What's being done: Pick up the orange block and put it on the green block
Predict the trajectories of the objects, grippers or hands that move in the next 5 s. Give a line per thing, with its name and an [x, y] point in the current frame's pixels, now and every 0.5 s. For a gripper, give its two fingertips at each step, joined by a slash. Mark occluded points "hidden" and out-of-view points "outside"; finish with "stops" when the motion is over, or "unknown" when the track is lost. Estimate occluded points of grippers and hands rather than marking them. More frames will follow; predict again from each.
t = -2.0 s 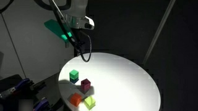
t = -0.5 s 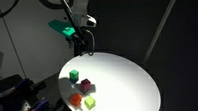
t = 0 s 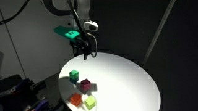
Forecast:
gripper: [84, 60]/[75, 54] [83, 62]/[74, 56] [81, 65]/[72, 59] [78, 69]/[69, 62] [77, 71]/[68, 64] [77, 71]/[68, 65] [77, 71]/[68, 65] [77, 73]/[67, 66] [74, 78]/[66, 71] [75, 87]/[67, 77] [76, 93]/[68, 84]

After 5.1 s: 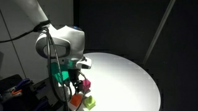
gripper: [76, 94]/[68, 84] [79, 97]/[71, 88] [79, 99]/[71, 91] [80, 99]/[71, 91] [80, 99]/[71, 91] [79, 98]/[71, 90] [79, 99]/[71, 91] [79, 102]/[71, 94] [80, 102]/[71, 94] [81, 102]/[72, 95] [80, 103]/[74, 98]

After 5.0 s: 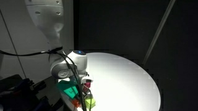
orange block: [76, 101] [76, 101] [75, 99] [73, 96] [72, 91] [71, 86] [69, 81] [69, 77] [71, 74] [72, 72] [73, 70]
gripper: [80, 103]/[74, 98] [79, 104]/[74, 99] [78, 103]/[73, 98] [76, 99]/[71, 94] [75, 93]/[68, 89] [74, 86]/[67, 84] [72, 82]/[66, 80] [71, 77]/[66, 75] [73, 75]/[68, 72] [74, 72]/[69, 70] [75, 70]/[71, 68]

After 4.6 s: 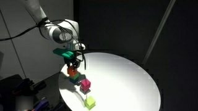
gripper: [74, 72]/[69, 70] [76, 70]/[71, 68] [76, 70]/[72, 67] [76, 70]/[72, 68] [76, 70]/[72, 68] [77, 70]/[70, 67] [78, 70]/[70, 67] [78, 69]/[70, 65] [77, 69]/[68, 64] [75, 71]/[66, 66] [72, 72]/[64, 66]

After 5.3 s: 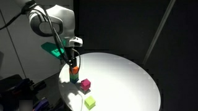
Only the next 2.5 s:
gripper: [71, 71]/[62, 65] [69, 66]/[60, 60] [63, 62]/[55, 56] [59, 60]/[51, 53] [55, 55]/[47, 49] [54, 51]/[46, 46]

